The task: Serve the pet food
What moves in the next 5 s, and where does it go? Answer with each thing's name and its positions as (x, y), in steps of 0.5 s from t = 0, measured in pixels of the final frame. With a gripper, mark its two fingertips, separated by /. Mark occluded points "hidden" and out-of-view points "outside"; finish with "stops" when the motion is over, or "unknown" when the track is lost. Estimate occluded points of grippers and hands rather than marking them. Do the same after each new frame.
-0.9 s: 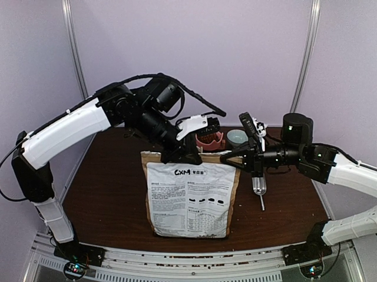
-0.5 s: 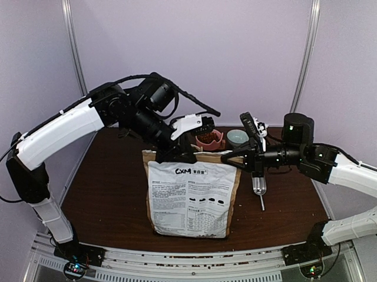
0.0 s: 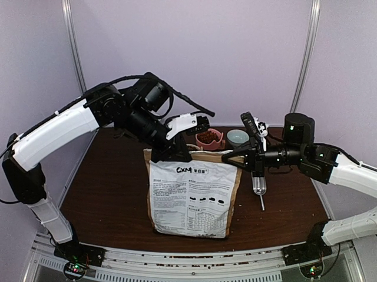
white and brown pet food bag: (193, 193) (194, 192) (196, 191) (197, 190) stops
robot's left gripper: (188, 158)/(188, 159) (179, 153)/(180, 157) (172, 152)/(172, 153) (168, 151)/(168, 152) (166, 151)/(166, 151) (161, 149)/(161, 149) (144, 137)/(148, 144) (132, 117)/(144, 133) (118, 130)/(135, 133) (65, 158)/(83, 152) (67, 164)/(87, 162)
robot's right gripper: (223, 157)/(223, 157) (225, 158)/(225, 157) (226, 157)/(226, 157) (226, 157)/(226, 157) (226, 156)/(226, 156) (227, 156)/(227, 156) (229, 157)/(229, 156) (237, 145)/(240, 131) (250, 134)/(267, 135) (293, 148)/(310, 155) (298, 158)/(315, 163)

